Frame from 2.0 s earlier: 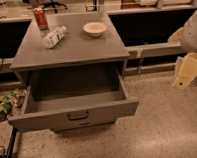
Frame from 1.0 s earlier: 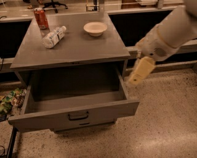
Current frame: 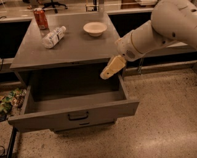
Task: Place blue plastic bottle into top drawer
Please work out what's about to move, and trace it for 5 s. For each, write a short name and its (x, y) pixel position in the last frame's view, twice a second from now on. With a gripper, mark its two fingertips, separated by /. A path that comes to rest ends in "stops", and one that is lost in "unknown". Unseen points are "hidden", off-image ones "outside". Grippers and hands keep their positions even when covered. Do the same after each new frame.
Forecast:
robot gripper with yellow fingers: (102, 78)/(102, 73) (88, 66)/(89, 61) (78, 55)/(80, 51) (70, 48)/(73, 45) (61, 42)/(65, 38) (47, 42)/(53, 37) (41, 46)/(48, 40) (37, 42)/(45, 37) (34, 38)/(42, 35) (32, 37)/(42, 33) (31, 36)/(43, 32)

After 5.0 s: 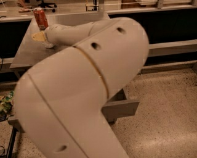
clear plastic bottle with blue and white label: (54, 37) (54, 37) hidden hidden hidden (63, 33) (66, 31) (70, 36) (70, 44) (68, 47) (67, 51)
robot gripper with yellow fingers: (31, 36)/(43, 32) (32, 37)/(47, 33) (37, 37)/(52, 34) (42, 36)/(54, 34) (43, 34)/(52, 33) (53, 34)/(61, 31) (59, 33)/(67, 30) (65, 38)/(72, 34) (67, 45)/(73, 41) (66, 49)/(70, 45) (66, 52)/(70, 48)

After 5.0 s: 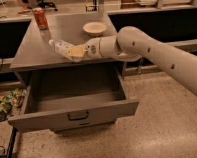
clear plastic bottle with blue and white label: (67, 51) (69, 56) (71, 62) (70, 73) (71, 84) (68, 91) (66, 91) (68, 92) (70, 93) (70, 95) (71, 96)
robot gripper with yellow fingers: (66, 52)/(70, 48) (69, 58)/(72, 53) (71, 63)/(74, 58) (73, 74)/(75, 68) (74, 85)/(75, 79) (70, 92)/(72, 87) (68, 93)/(69, 87) (69, 95)/(70, 89) (70, 97)/(71, 90) (69, 98)/(71, 91) (72, 94)/(75, 88)

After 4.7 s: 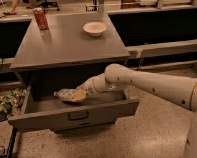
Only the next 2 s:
clear plastic bottle with blue and white label: (70, 95) (71, 97) (72, 98) stops
robot gripper with yellow fingers: (69, 98)/(71, 92) (73, 91)/(77, 86) (77, 85)/(83, 80) (81, 77)/(88, 73) (83, 69)/(92, 64)

